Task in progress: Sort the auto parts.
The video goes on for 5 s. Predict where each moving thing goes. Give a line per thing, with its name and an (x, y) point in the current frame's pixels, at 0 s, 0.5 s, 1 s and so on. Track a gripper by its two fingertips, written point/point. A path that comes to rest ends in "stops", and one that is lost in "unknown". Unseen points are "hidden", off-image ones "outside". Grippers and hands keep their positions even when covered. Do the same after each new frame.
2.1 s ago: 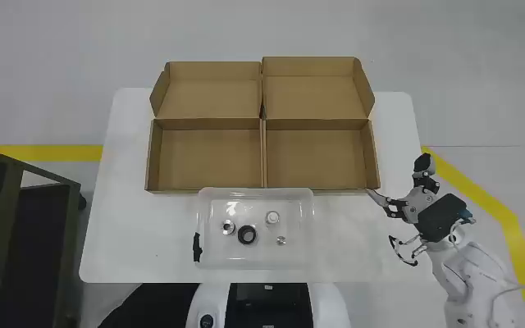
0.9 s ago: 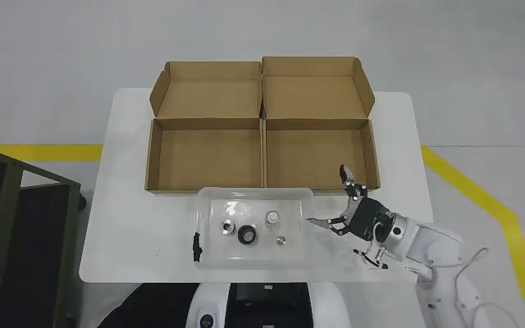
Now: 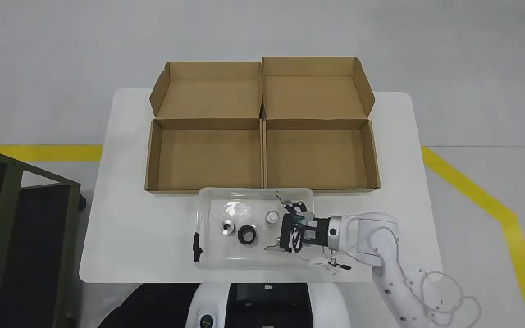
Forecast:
white plastic bottle: (272, 219) (272, 219) (272, 219) (272, 211) (286, 192) (308, 165) (309, 148) (300, 140) (291, 149) (288, 153) (288, 154)
robot's right gripper: (266, 252)/(275, 195) (266, 245)/(275, 195) (265, 224)/(268, 211) (267, 223)/(270, 207) (272, 202)/(277, 182) (306, 172)/(312, 153) (304, 154)/(313, 137) (293, 144)/(302, 131) (283, 149)/(291, 138) (280, 155)/(288, 142) (278, 167)/(308, 123)

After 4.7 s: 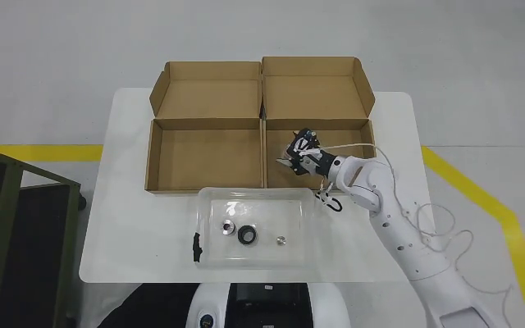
small glass vial with silver cap: (281, 240) (281, 240) hidden hidden hidden hidden (279, 238) (274, 226) (269, 214) (277, 189) (299, 166)
robot's right gripper: (276, 163)/(295, 135) (280, 176)/(310, 127) (274, 236)/(290, 179) (281, 251)/(290, 195) (281, 255)/(284, 201) (280, 252)/(279, 210) (279, 245)/(278, 221) (276, 236)/(275, 229) (267, 218)/(268, 210) (268, 196)/(271, 186) (298, 167)/(302, 157)

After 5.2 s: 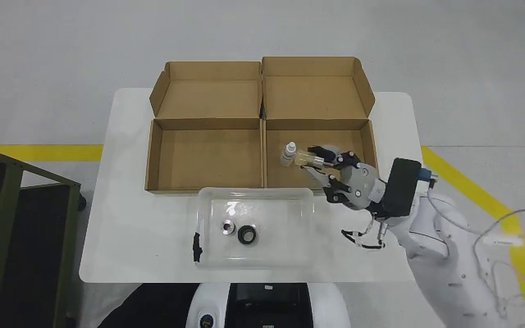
small glass vial with silver cap: (309, 160) (316, 150) (325, 147) (325, 152) hidden hidden hidden (310, 159) stops
robot's right gripper: (304, 163)/(308, 153) (306, 154)/(310, 146) (324, 148)/(329, 142) (315, 157)/(318, 151) (310, 162)/(313, 157) (303, 164)/(311, 150) (301, 169)/(312, 146) (280, 213)/(288, 180) (261, 248)/(263, 208) (252, 253)/(254, 211) (246, 254)/(247, 214)

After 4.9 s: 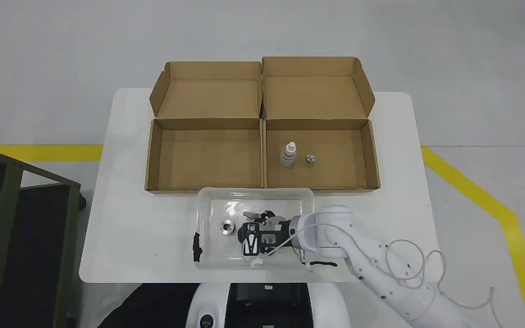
large dark metal sleeve: (247, 235) (244, 235) (245, 230) (251, 222) (259, 203) (274, 179) (285, 162) (284, 155) (269, 154) (248, 155) (238, 158)
robot's right gripper: (247, 254)/(248, 212) (243, 248)/(243, 223) (243, 244)/(243, 218) (245, 239)/(247, 211) (252, 220)/(255, 189) (270, 190)/(274, 160) (284, 172)/(286, 146) (283, 163)/(288, 139) (254, 169)/(265, 145) (236, 163)/(249, 140) (231, 168)/(240, 147)

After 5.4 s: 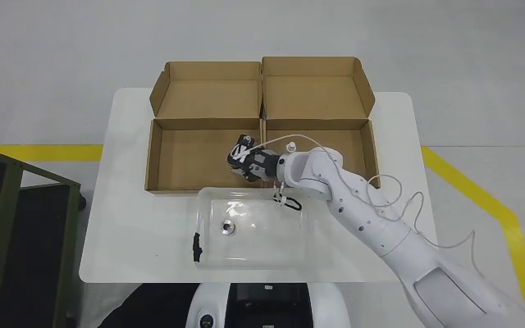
small silver metal bushing: (228, 227) (228, 227) (228, 227) (228, 227) (228, 227) (228, 227) (226, 226) (224, 226) (228, 216) (250, 191) (272, 172)
robot's right gripper: (232, 171)/(240, 151) (232, 175)/(240, 155) (226, 179)/(240, 143) (218, 205)/(229, 158) (223, 251)/(227, 203) (225, 243)/(229, 203) (226, 237)/(227, 211) (222, 236)/(223, 220) (219, 229)/(221, 210) (243, 198)/(248, 177) (273, 179)/(277, 160)

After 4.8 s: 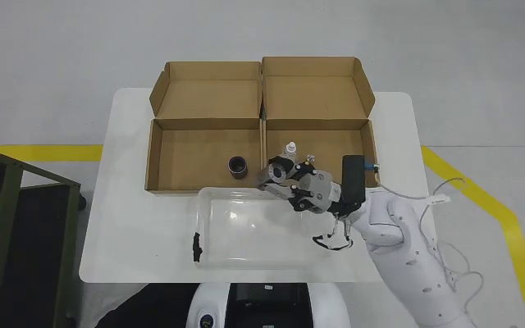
small silver metal bushing: (271, 175) (274, 167) (258, 162) (236, 158) (219, 158) (208, 162) (202, 165) hidden hidden hidden hidden
robot's right gripper: (266, 183)/(270, 163) (275, 174)/(278, 155) (244, 172)/(251, 154) (222, 166)/(229, 150) (213, 164)/(219, 148) (205, 167)/(210, 153) (203, 171)/(208, 157) (203, 174)/(208, 158) (193, 173)/(199, 149) (199, 190)/(212, 144) (243, 187)/(271, 130)

